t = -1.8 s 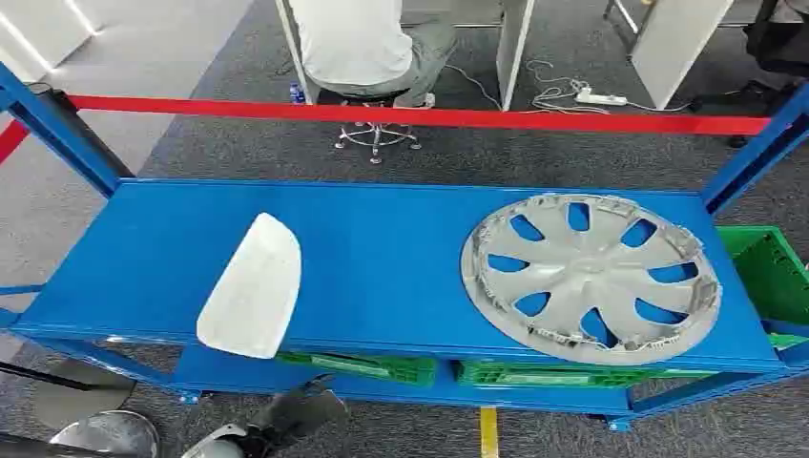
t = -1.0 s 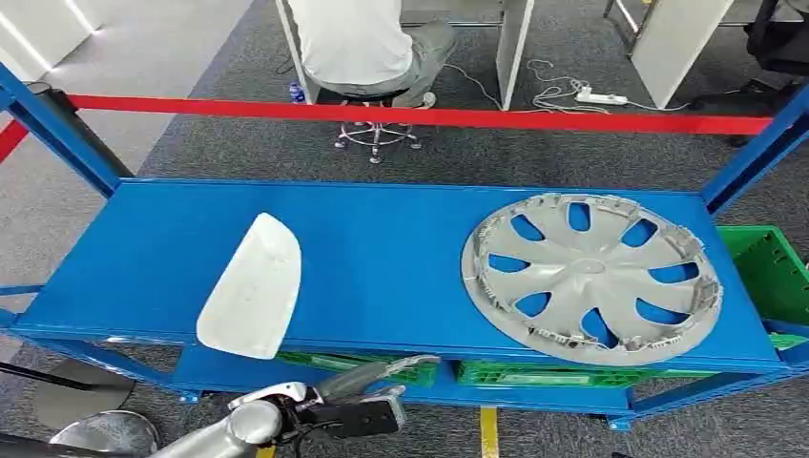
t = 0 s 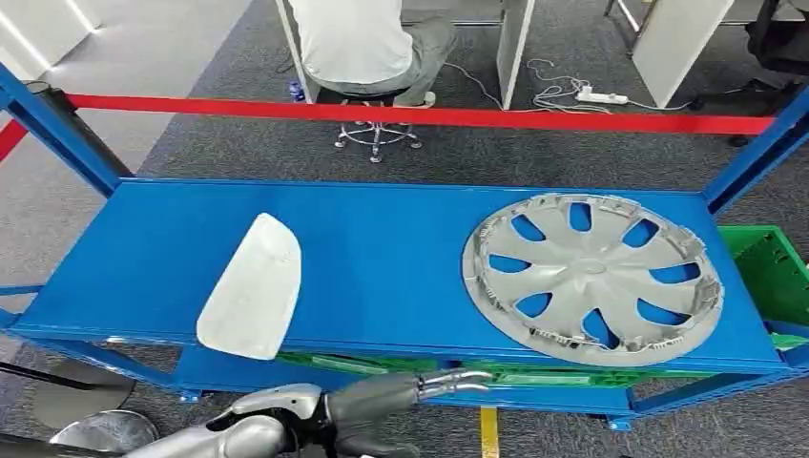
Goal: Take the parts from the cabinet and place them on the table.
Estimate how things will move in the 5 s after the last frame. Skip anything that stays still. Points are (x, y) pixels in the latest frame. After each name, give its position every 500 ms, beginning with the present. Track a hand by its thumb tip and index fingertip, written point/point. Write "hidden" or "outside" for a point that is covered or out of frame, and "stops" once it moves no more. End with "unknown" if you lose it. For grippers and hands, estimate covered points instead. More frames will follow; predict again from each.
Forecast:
left robot hand: (420, 452)/(489, 388) (395, 447)/(470, 352) (393, 435)/(444, 317) (360, 404)/(365, 301) (325, 388)/(314, 302) (309, 386)/(303, 308) (298, 388)/(291, 311) (287, 387)/(274, 309) (280, 386)/(261, 308) stops

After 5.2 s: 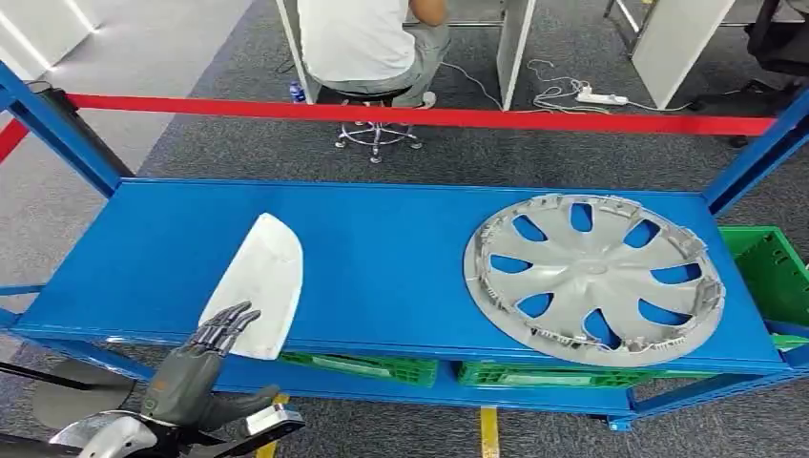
white curved plastic cover: (254, 291) (255, 285) (256, 282) (257, 281) (257, 281) (252, 278) (243, 268) (255, 254) (246, 232) (236, 222) (226, 212)
left robot hand: (279, 388)/(260, 312) (263, 362)/(249, 290) (253, 349)/(240, 282) (251, 347)/(237, 283) (252, 347)/(241, 288) (257, 335)/(247, 296) (268, 311)/(254, 294) (280, 307)/(261, 293) (276, 304)/(253, 295) (267, 297)/(245, 287) (258, 290)/(237, 280)

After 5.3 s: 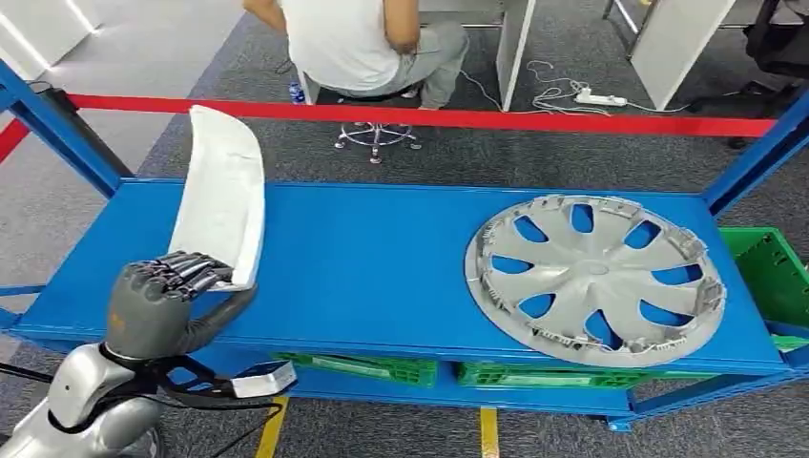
white curved plastic cover: (220, 206) (219, 206) (216, 205) (211, 204) (211, 208) (195, 214) (187, 214) (181, 211) (144, 229) (140, 227) (154, 225)
left robot hand: (253, 286)/(233, 276) (251, 287)/(231, 277) (250, 286)/(229, 277) (248, 284)/(228, 275) (250, 286)/(238, 277) (243, 290)/(241, 282) (239, 290)/(238, 281) (236, 288)/(233, 280) (196, 313)/(193, 298) (196, 303)/(185, 291) (211, 305)/(196, 294)
right robot hand: outside outside outside outside outside (628, 434)/(684, 419) (662, 430)/(718, 417) (698, 429)/(762, 424) outside outside (717, 337)/(699, 329)

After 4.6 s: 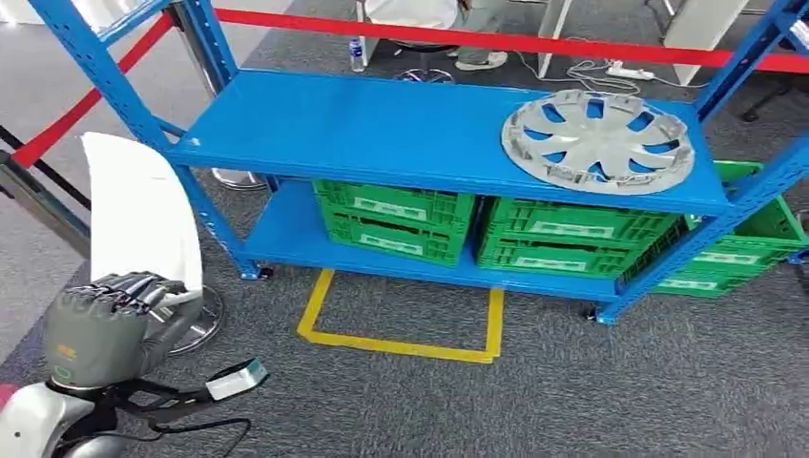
white curved plastic cover: (140, 225) (158, 225) (137, 233) (116, 242) (99, 243) (87, 252) (102, 264) (110, 271) (112, 275) stops
left robot hand: (198, 300)/(185, 288) (214, 306)/(198, 295) (191, 305)/(176, 293) (172, 312)/(157, 299) (161, 311)/(143, 299) (144, 323)/(129, 306) (148, 323)/(116, 310) (145, 324)/(106, 310) stops

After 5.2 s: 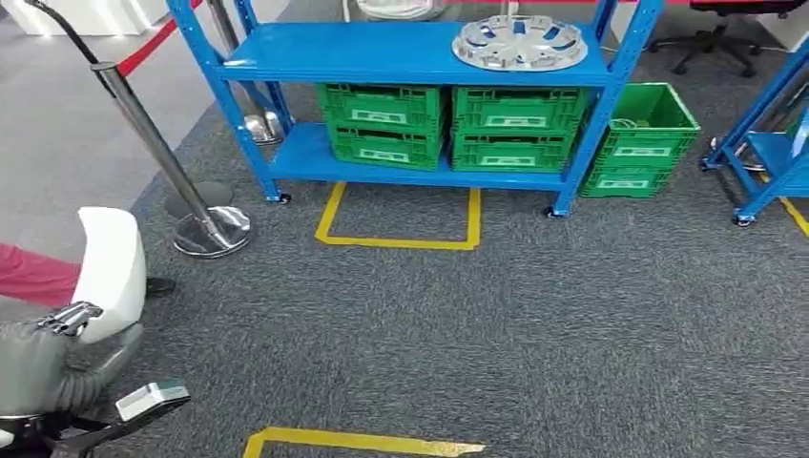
white curved plastic cover: (106, 278) (99, 277) (109, 286) (104, 286) (99, 287) (91, 286) stops
left robot hand: (140, 326)/(101, 311) (134, 323)/(92, 307) (129, 329)/(85, 311) (124, 324)/(77, 306) (120, 324)/(72, 307) (114, 324)/(66, 307) (107, 323)/(61, 307) (110, 324)/(66, 309) (110, 324)/(67, 307) stops

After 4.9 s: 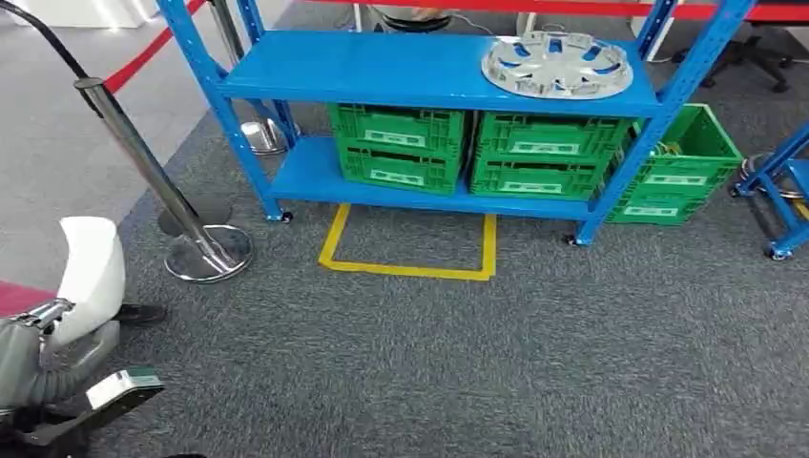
white curved plastic cover: (86, 283) (85, 287) (84, 287) (83, 288) (86, 289) (86, 290) (85, 292) (83, 293) (78, 294) (73, 297) (69, 297)
left robot hand: (115, 323)/(72, 305) (112, 323)/(70, 306) (110, 323)/(68, 307) (108, 325)/(65, 309) (113, 324)/(69, 307) (113, 324)/(69, 308) (111, 325)/(68, 309) (108, 326)/(65, 309) (104, 327)/(61, 311) stops

